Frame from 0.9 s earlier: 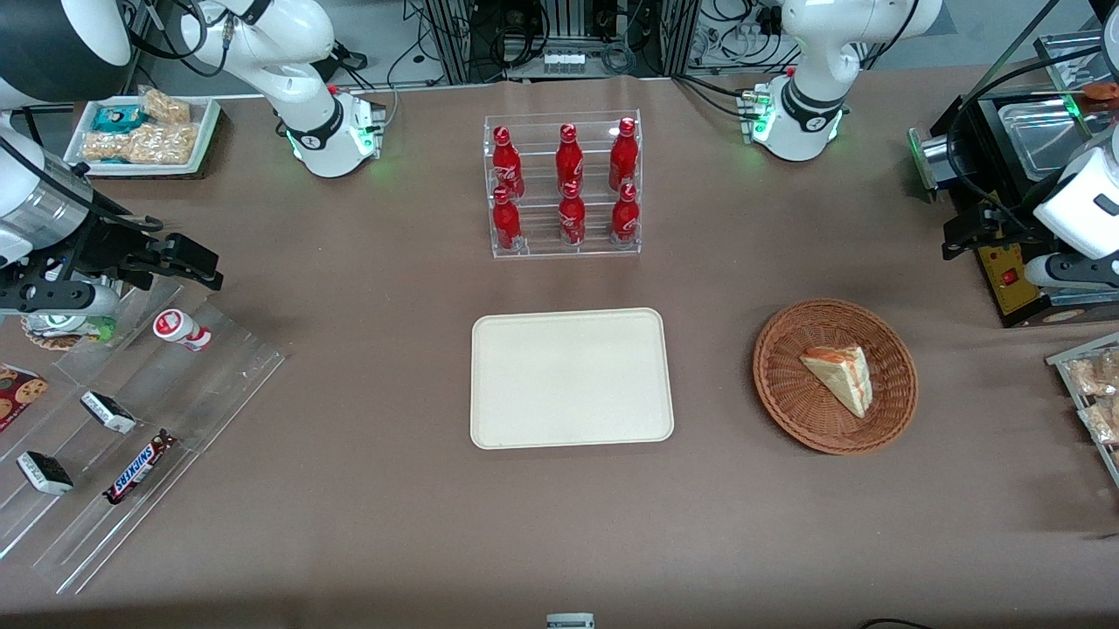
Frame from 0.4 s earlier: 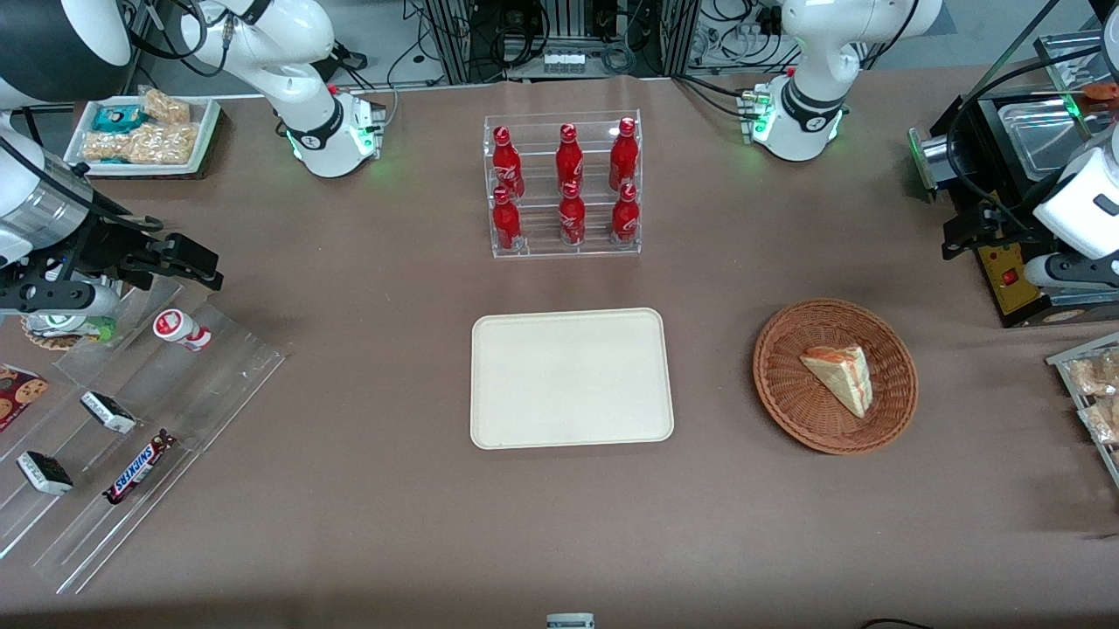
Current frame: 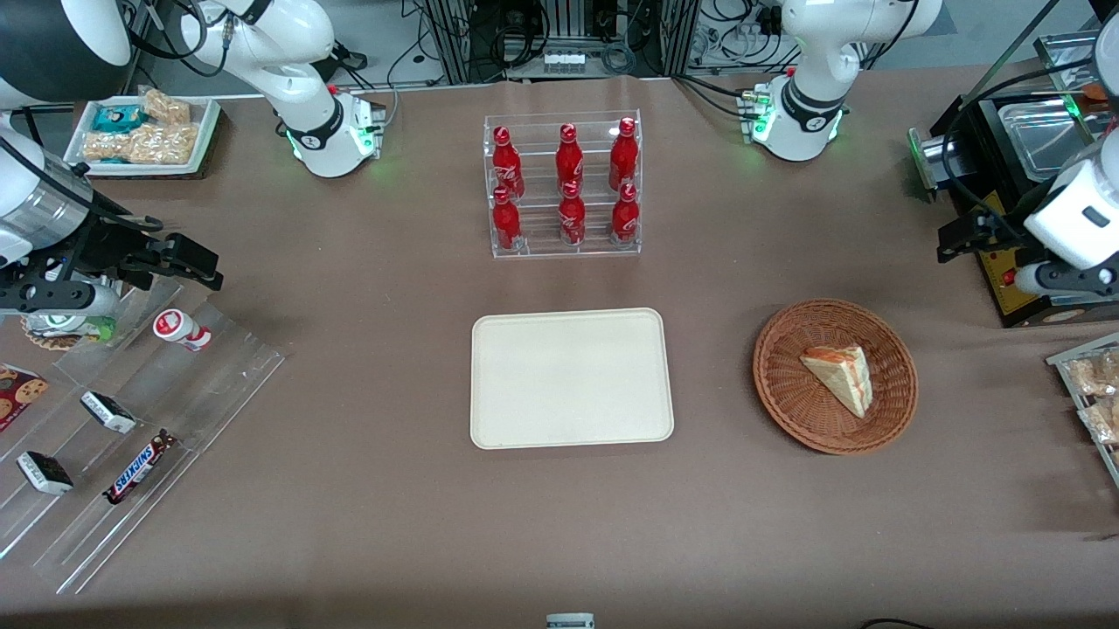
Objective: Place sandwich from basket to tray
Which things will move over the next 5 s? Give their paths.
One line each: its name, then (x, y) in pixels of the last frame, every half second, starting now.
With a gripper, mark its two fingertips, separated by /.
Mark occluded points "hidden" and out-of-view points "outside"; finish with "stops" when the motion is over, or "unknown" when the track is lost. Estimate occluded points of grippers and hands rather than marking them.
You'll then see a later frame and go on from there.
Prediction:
triangular sandwich: (841, 376) (841, 376) (841, 376) (841, 376) (841, 376) (841, 372) (734, 384) (679, 387) (624, 390) (568, 393) (568, 393)
gripper: (942, 257)/(1014, 259) (892, 326)/(953, 325) (858, 352)/(905, 335) (825, 380)/(852, 345) (832, 381)/(854, 353) (842, 368)/(848, 362) (735, 372)/(741, 369) (598, 373)/(604, 372) (566, 370)/(572, 369) (555, 370)/(579, 368) (594, 340)/(651, 329)

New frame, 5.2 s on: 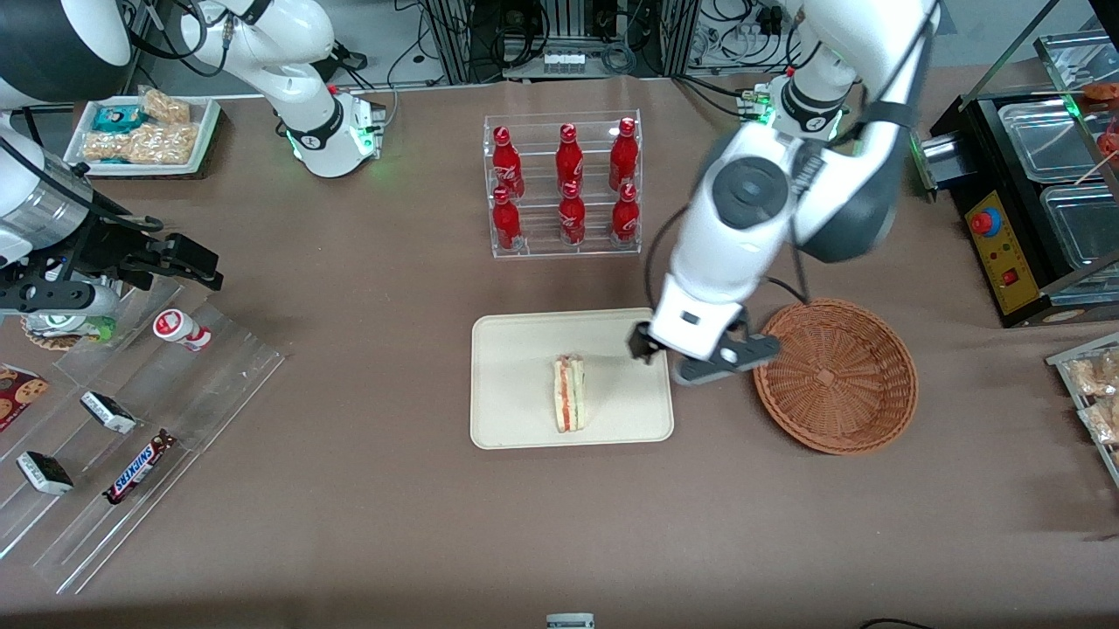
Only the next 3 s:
gripper: (645, 359)/(701, 342) (796, 355)/(856, 342) (897, 299)/(961, 292) (923, 261)/(993, 263) (926, 263)/(999, 265) (925, 264)/(998, 267) (913, 266)/(984, 270)

